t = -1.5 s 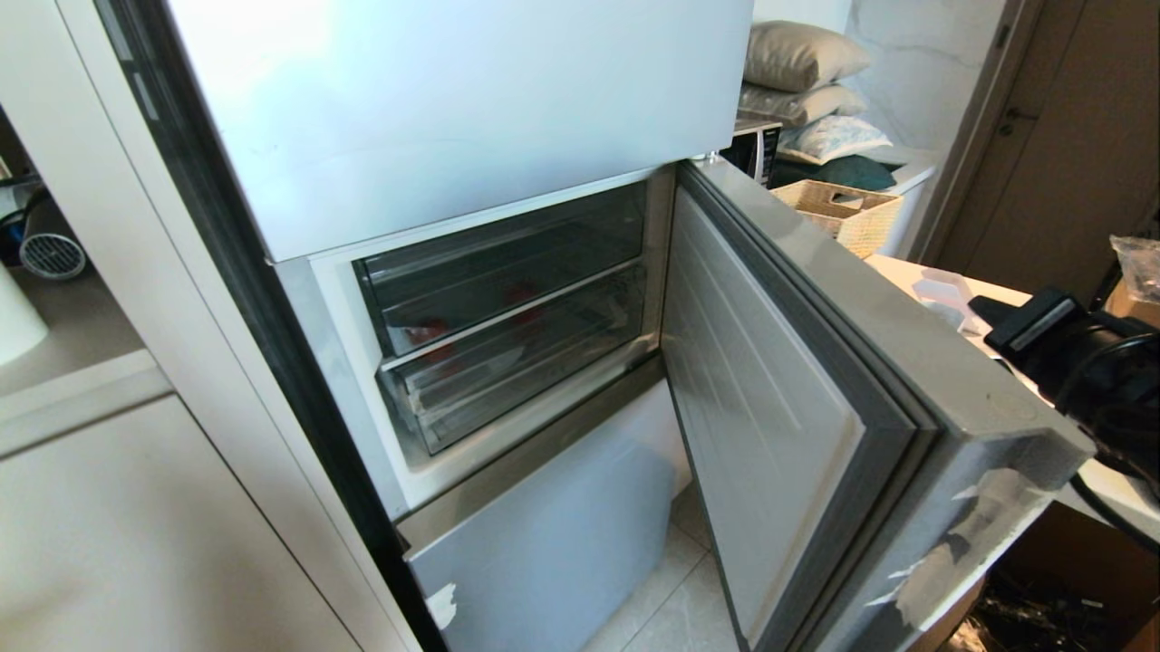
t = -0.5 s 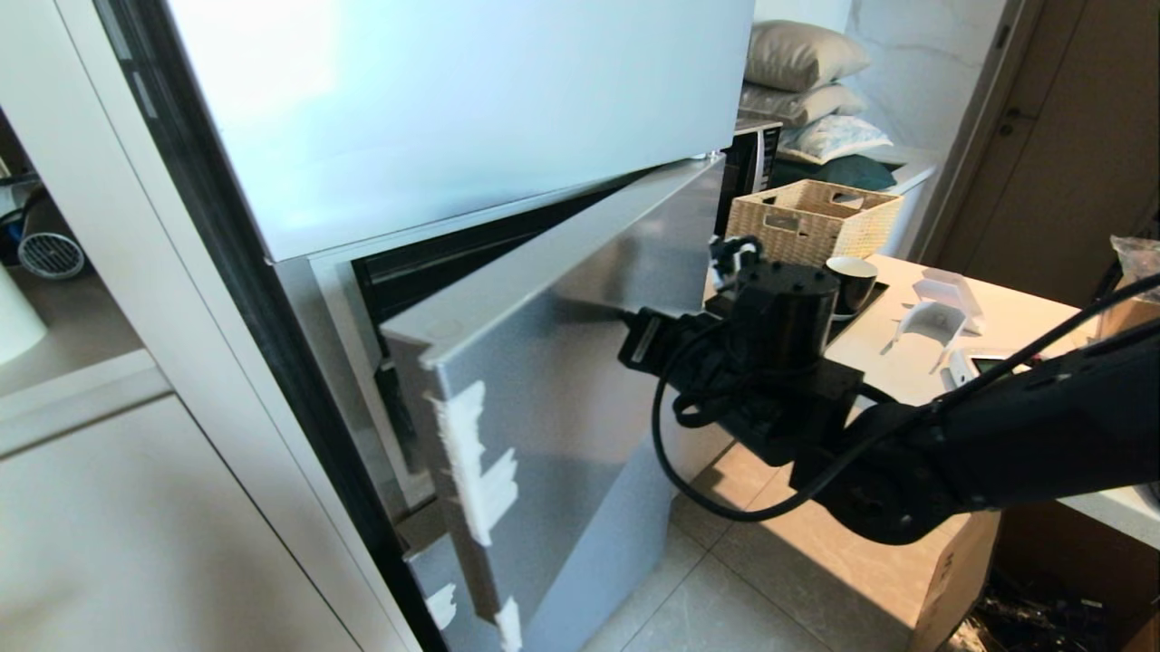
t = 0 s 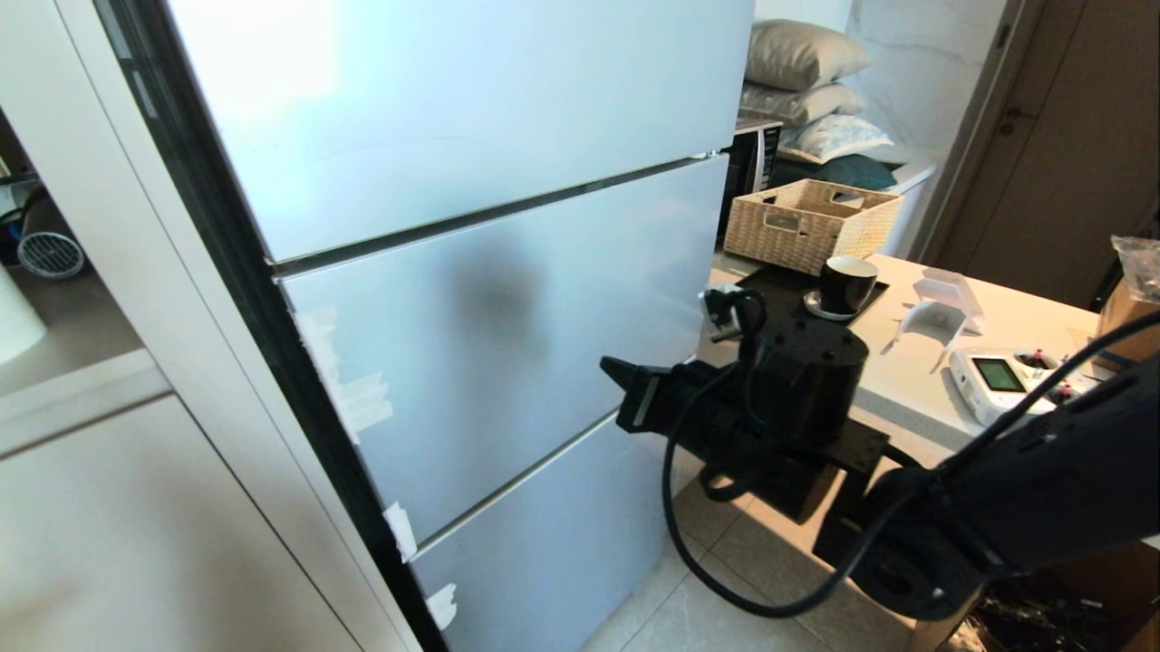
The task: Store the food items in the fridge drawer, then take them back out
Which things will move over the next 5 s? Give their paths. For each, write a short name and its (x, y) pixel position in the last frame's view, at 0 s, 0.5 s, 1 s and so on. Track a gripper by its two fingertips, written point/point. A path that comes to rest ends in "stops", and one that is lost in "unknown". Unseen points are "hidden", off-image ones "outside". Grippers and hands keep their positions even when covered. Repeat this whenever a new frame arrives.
robot's left gripper: outside outside outside outside outside outside (31, 494)/(34, 493) (212, 366)/(215, 364) (257, 331)/(259, 329) (290, 337)/(292, 336) (303, 335)/(305, 334)
robot's right gripper: (604, 360)/(606, 360) (793, 393)/(795, 392) (1094, 540)/(1096, 539) outside/(775, 472) outside stops

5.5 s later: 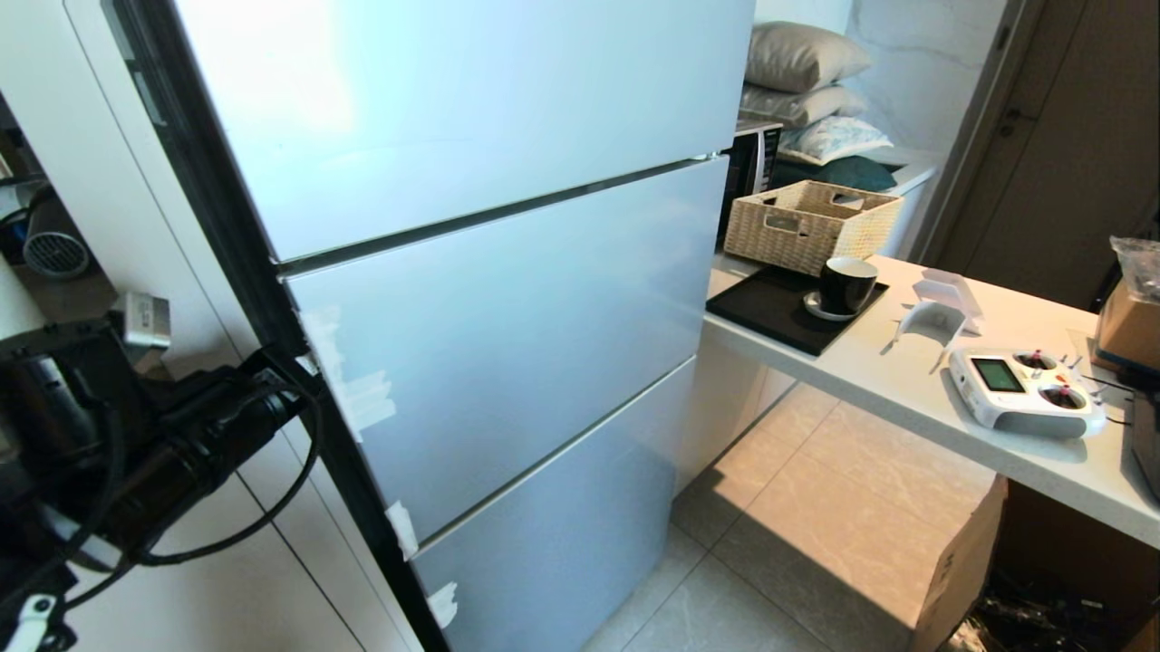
robot's left gripper: (319, 346)/(322, 344) (308, 360)/(311, 359) (296, 365)/(299, 363) (265, 349)/(267, 347) (306, 343)/(309, 341) (336, 359)/(339, 358) (331, 365)/(333, 363) (300, 400)/(303, 399) (188, 409)/(190, 408) (245, 302)/(248, 300) (281, 299)/(284, 297)

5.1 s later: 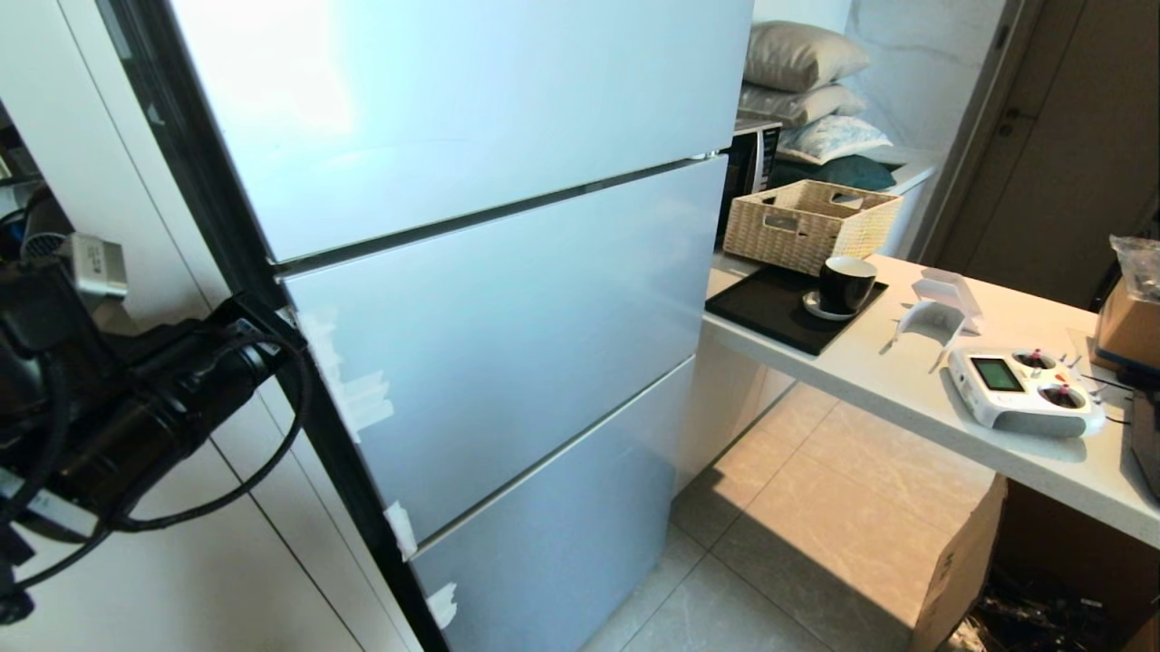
silver fridge door: (507, 339) (507, 339) (523, 350) (556, 369) (659, 410) (822, 416) (889, 392) (923, 366) (931, 348) hidden hidden
clear plastic drawer: hidden hidden hidden hidden (522, 355) (522, 355) (522, 355) (522, 355) (525, 354) (622, 365) (780, 386)
small orange pumpkin: hidden hidden hidden hidden (431, 339) (431, 339) (431, 339) (431, 339) (435, 338) (523, 340) (667, 345)
red apple: hidden hidden hidden hidden (524, 302) (524, 302) (524, 302) (524, 302) (527, 301) (621, 311) (774, 329)
robot's left gripper: (283, 298)/(286, 296) (300, 312)/(303, 310) (353, 332)/(356, 330) (439, 377)/(441, 376) (420, 452)/(422, 451) (162, 435)/(166, 435) outside outside stops

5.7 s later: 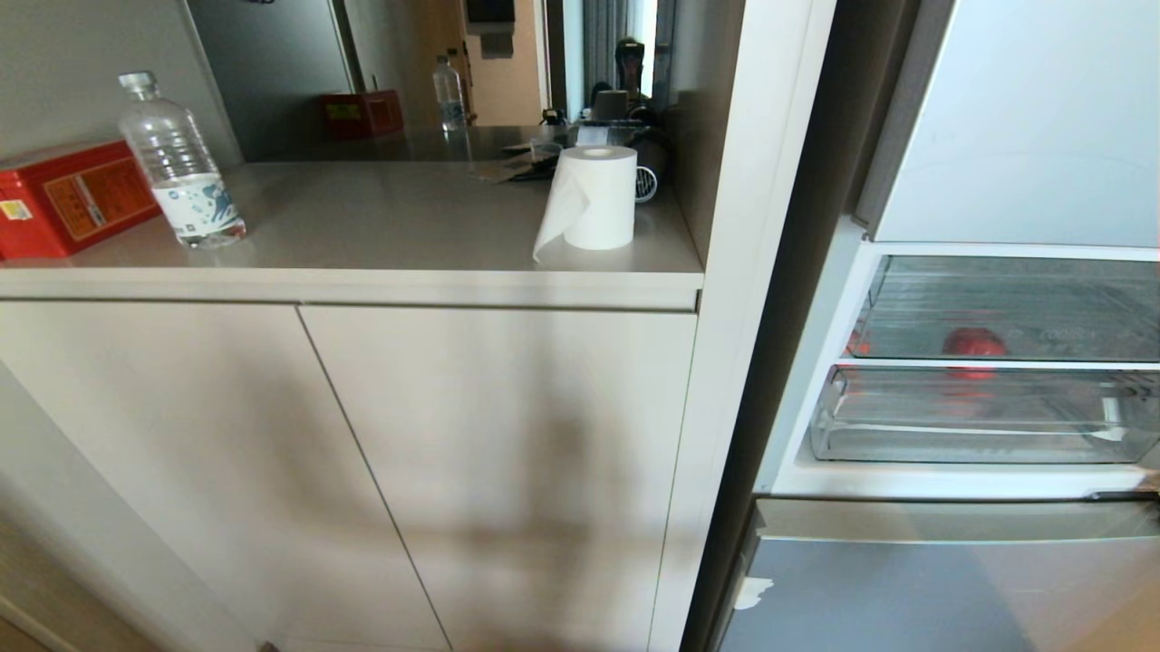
robot's right gripper: outside outside (1048, 531)/(1070, 530) (922, 463)/(982, 464) (868, 436)/(938, 432) (836, 427)/(908, 424) (823, 412)/(897, 410) (820, 401)/(895, 400) (816, 396)/(890, 395) (798, 398)/(870, 396) (812, 401)/(842, 400)

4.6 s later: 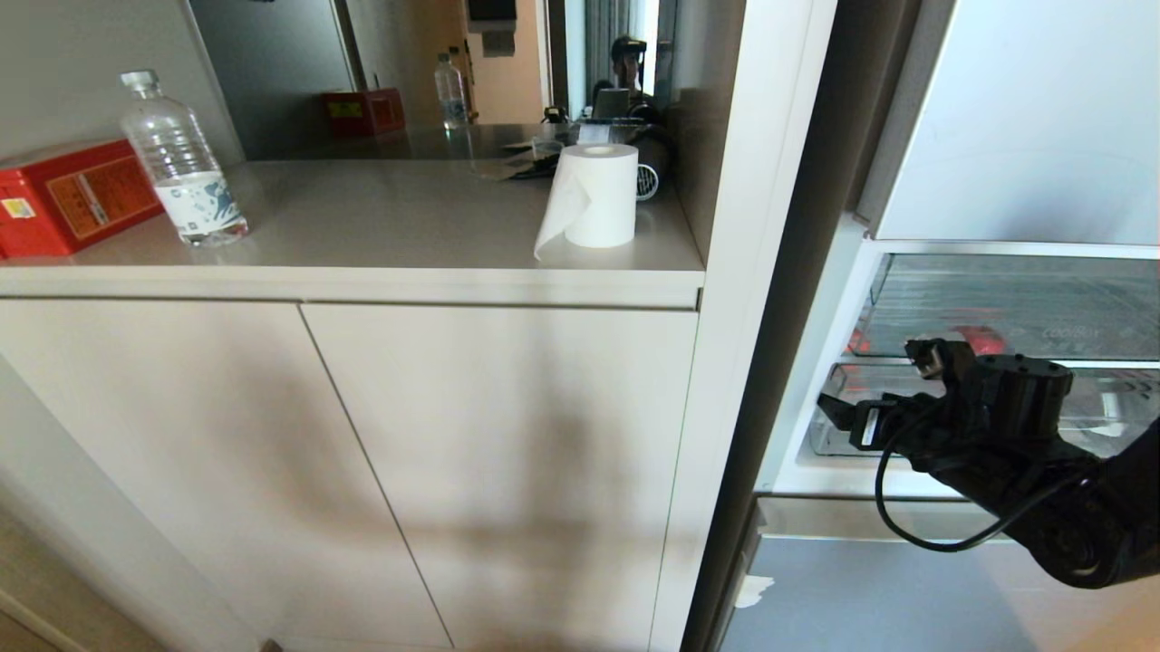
clear plastic drawer: (991, 413) (991, 413) (995, 416) (998, 437) (1000, 451) (1000, 451) (1000, 451) (1001, 453) (1009, 486) (1015, 505) (1015, 505)
small orange pumpkin: (859, 351) (859, 351) (861, 353) (874, 375) (883, 389) (883, 389) (883, 389) (885, 392) (913, 430) (935, 460) (935, 460)
red apple: (979, 353) (979, 353) (983, 355) (1012, 381) (1031, 398) (1031, 398) (1031, 398) (1034, 401) (1074, 441) (1107, 473) (1107, 473)
robot's right gripper: (798, 398)/(863, 396) (822, 400)/(832, 400) (830, 402)/(832, 402) (869, 440)/(872, 440) (930, 504)/(951, 502) (984, 498)/(1053, 489) (954, 440)/(1046, 442) (910, 418)/(1002, 426) (958, 472)/(1067, 483) (1003, 521)/(1121, 529) (1045, 547)/outside

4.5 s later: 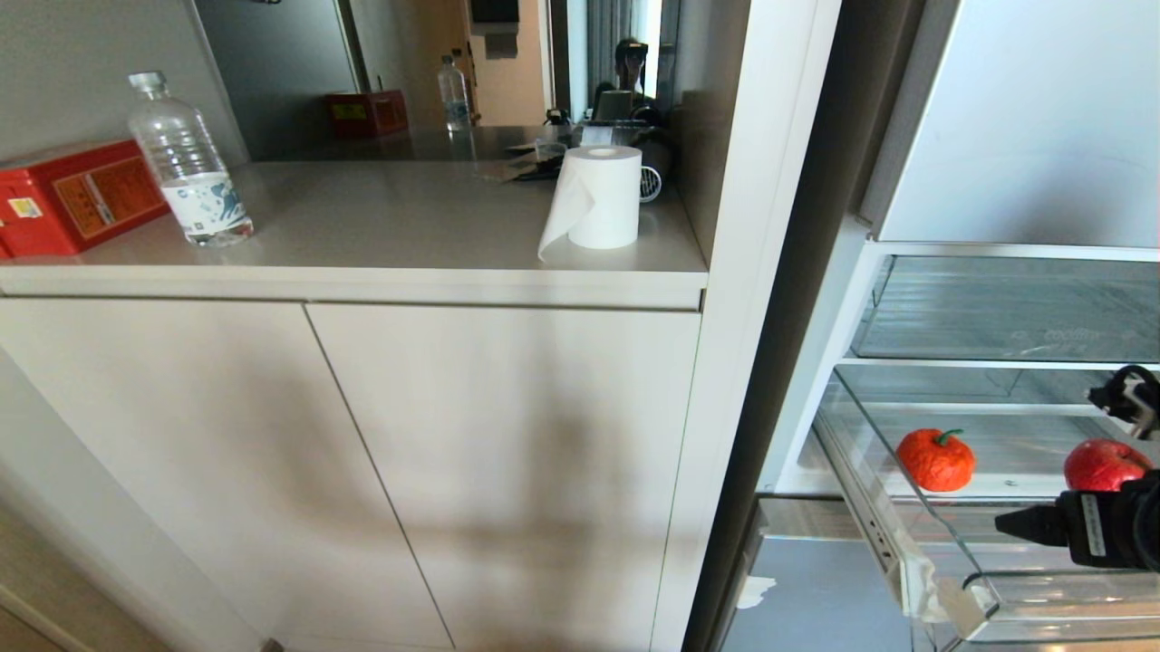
silver fridge door: hidden hidden hidden hidden hidden hidden hidden (1093, 368) (1059, 367) (1033, 366) (1033, 366)
clear plastic drawer: (1015, 505) (1015, 505) (1015, 505) (1015, 505) (1015, 505) (1015, 505) (1015, 505) (943, 478) (832, 447) (783, 436) (783, 436)
small orange pumpkin: (935, 460) (935, 460) (935, 460) (935, 460) (935, 460) (935, 460) (935, 460) (839, 432) (723, 408) (681, 402) (681, 402)
red apple: (1107, 473) (1107, 473) (1107, 473) (1107, 473) (1107, 473) (1107, 473) (1107, 473) (990, 431) (850, 387) (801, 375) (801, 375)
robot's right gripper: (1000, 517)/(1118, 525) (1045, 552)/outside (1037, 487)/(1152, 498) outside outside outside outside outside outside outside outside

